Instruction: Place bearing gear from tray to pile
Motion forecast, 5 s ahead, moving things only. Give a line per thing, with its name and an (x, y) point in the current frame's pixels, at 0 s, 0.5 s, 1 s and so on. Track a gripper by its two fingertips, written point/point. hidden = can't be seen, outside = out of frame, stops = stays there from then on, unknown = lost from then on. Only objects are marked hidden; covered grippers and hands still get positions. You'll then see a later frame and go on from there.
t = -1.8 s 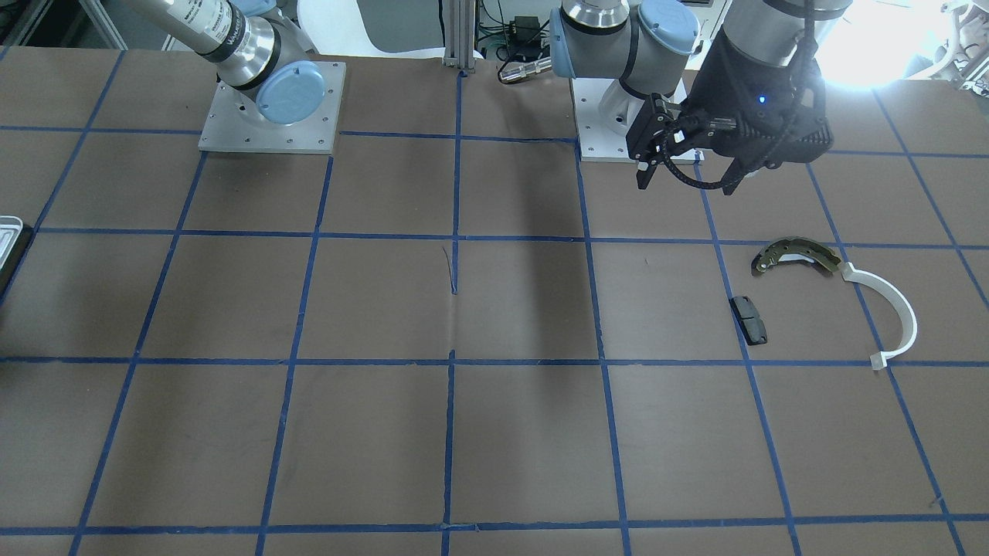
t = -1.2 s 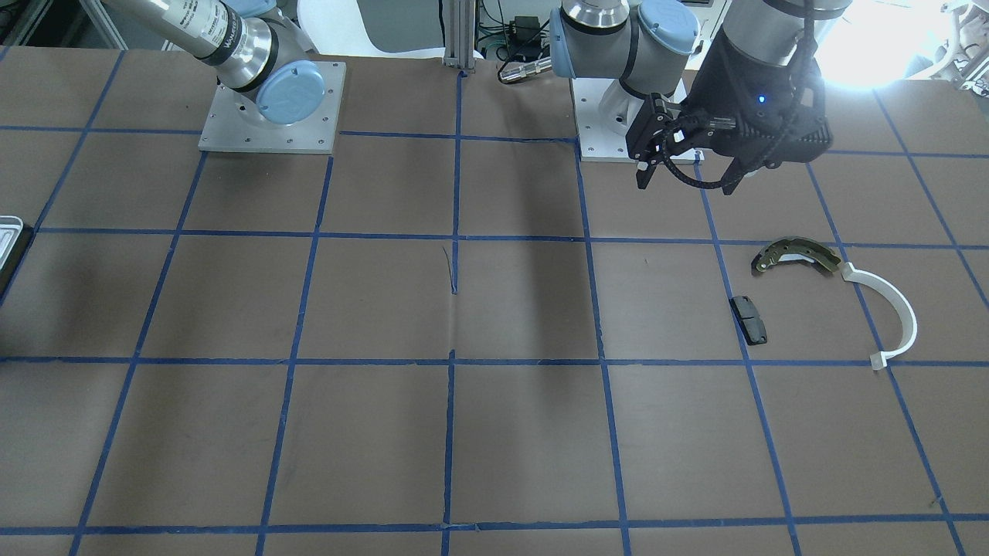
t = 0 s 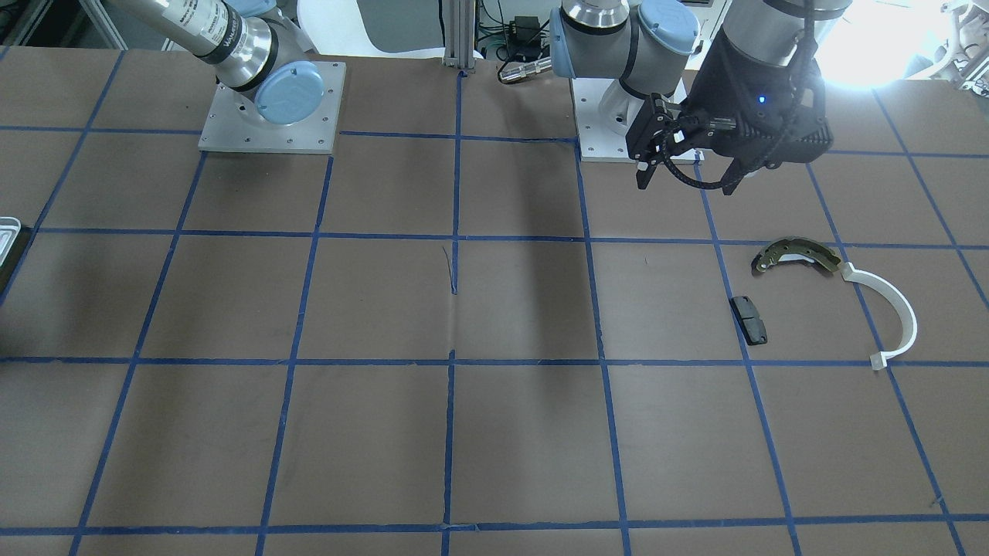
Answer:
robot's left gripper: (719, 190)/(642, 185) (720, 191)/(642, 186) (720, 190)/(643, 185) (720, 190)/(643, 185) (720, 190)/(643, 185) (716, 192)/(639, 187) (642, 254)/(570, 254) (538, 322)/(472, 328) (496, 369)/(436, 377) (471, 380)/(415, 385) (463, 386)/(413, 390)
robot's right gripper: outside outside (191, 309)/(176, 311) (361, 339)/(348, 337) (438, 351)/(424, 348) (403, 354)/(351, 349) (192, 316)/(132, 314) (13, 288)/outside outside outside outside

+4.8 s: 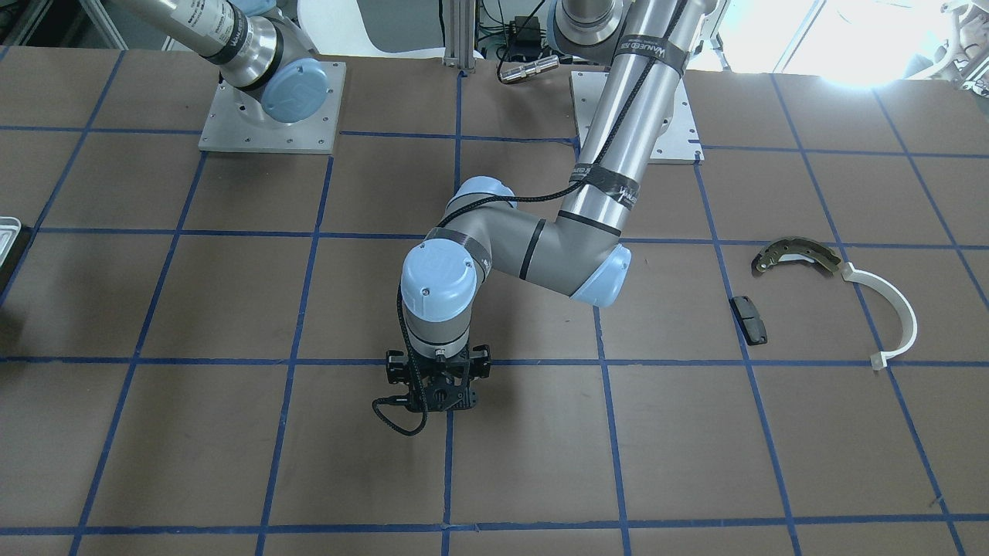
robot's left gripper: (465, 384)/(412, 388) (456, 389)/(418, 391) (450, 392)/(436, 392) (554, 394)/(538, 392) (665, 371)/(649, 370) (764, 347)/(750, 345) (802, 332)/(789, 330) (808, 331)/(782, 326) (789, 345)/(735, 332) (664, 357)/(607, 353) (544, 366)/(486, 370)
robot's right gripper: outside outside outside outside (125, 304)/(108, 303) (288, 313)/(273, 308) (426, 343)/(413, 337) (482, 361)/(465, 351) (411, 343)/(355, 326) (305, 228)/(233, 219) (290, 184)/(215, 177)

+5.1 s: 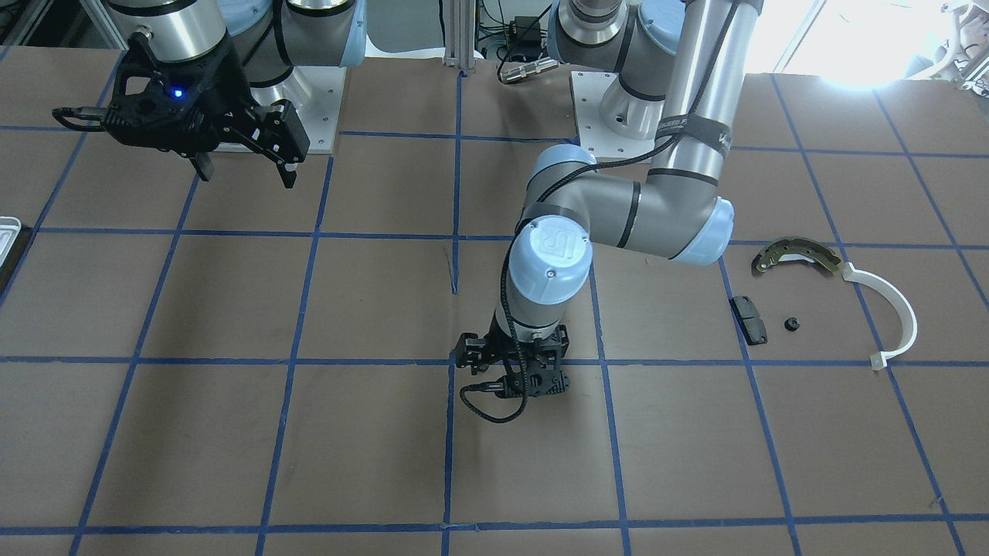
robot's left gripper: (534, 366)/(478, 371) (508, 366)/(454, 374) (499, 369)/(461, 374) (490, 371)/(476, 373) (582, 376)/(568, 377) (769, 375)/(755, 374) (837, 361)/(824, 359) (823, 342)/(811, 341) (824, 336)/(812, 334) (828, 332)/(803, 329) (822, 329)/(769, 324)
robot's right gripper: (290, 184)/(215, 176) (293, 183)/(218, 176) (293, 183)/(217, 178) (290, 181)/(214, 175) (285, 181)/(208, 175) (278, 183)/(201, 175) (281, 180)/(203, 174) (275, 180)/(197, 173) (273, 180)/(193, 173) (275, 179)/(196, 173) (285, 178)/(206, 174)

